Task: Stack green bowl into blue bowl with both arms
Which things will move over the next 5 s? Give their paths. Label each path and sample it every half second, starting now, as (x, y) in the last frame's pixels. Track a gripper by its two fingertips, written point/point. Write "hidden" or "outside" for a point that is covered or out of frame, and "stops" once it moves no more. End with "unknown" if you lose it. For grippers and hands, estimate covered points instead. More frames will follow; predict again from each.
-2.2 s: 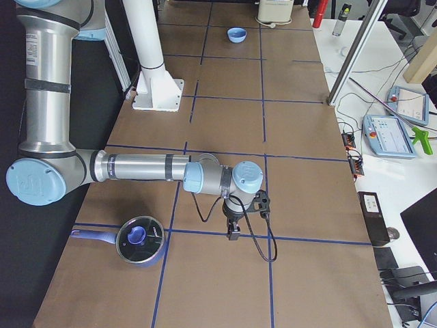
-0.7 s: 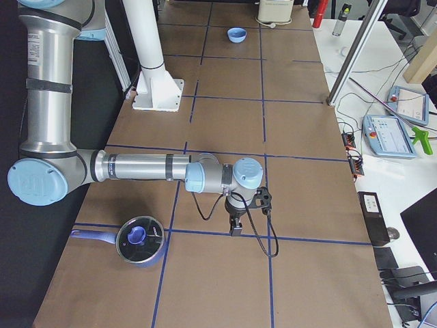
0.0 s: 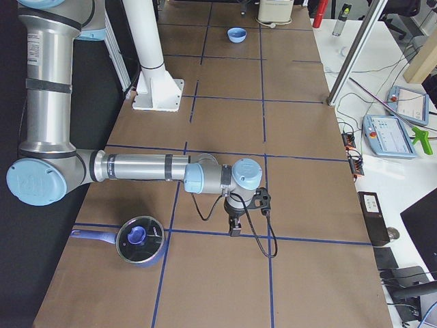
blue bowl: (237, 35) (237, 35) (237, 35) (240, 37) (247, 40) (250, 48) (242, 68) (234, 88) (232, 93) stops
left gripper: (235, 236)/(235, 234) (235, 237)/(235, 234) (234, 237)/(234, 234) (234, 237)/(234, 234) (234, 237)/(234, 234) (234, 237)/(234, 234) (234, 237)/(234, 234) (234, 237)/(234, 234) (235, 236)/(235, 233) (237, 234)/(237, 231) (240, 227)/(240, 224)
right gripper: (243, 16)/(243, 14) (242, 23)/(242, 20) (240, 30)/(240, 27) (242, 34)/(242, 31) (248, 37)/(248, 34) (249, 44)/(249, 42) (241, 64)/(241, 61) (233, 83)/(233, 80) (234, 81)/(234, 78) (237, 74)/(237, 71) outside

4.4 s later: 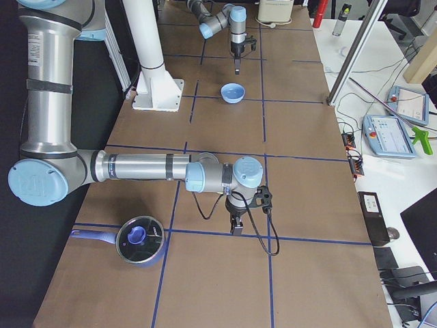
green bowl: hidden hidden (223, 181) (223, 181) (223, 181) (223, 181) (223, 180) (225, 166) (233, 129) (241, 91) (240, 88)
left gripper: (236, 235)/(236, 232) (240, 228)/(240, 225) (243, 220)/(243, 218) (235, 215)/(235, 211) (227, 210)/(228, 204) (221, 205)/(222, 199) (218, 203)/(220, 198) (220, 187)/(221, 182) (228, 144)/(229, 140) (235, 101)/(237, 98) (233, 96)/(235, 93)

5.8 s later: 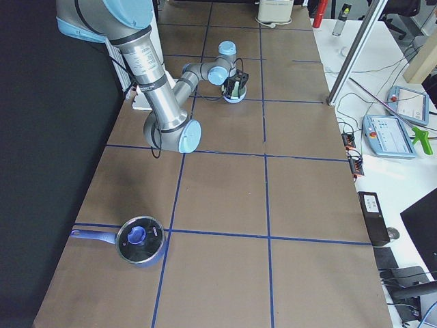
left gripper: (228, 98)/(231, 95) (234, 101)/(236, 97) (240, 105)/(243, 102) (263, 141)/(267, 138) (249, 202)/(254, 200) (232, 226)/(234, 224) (217, 240)/(217, 237) stops

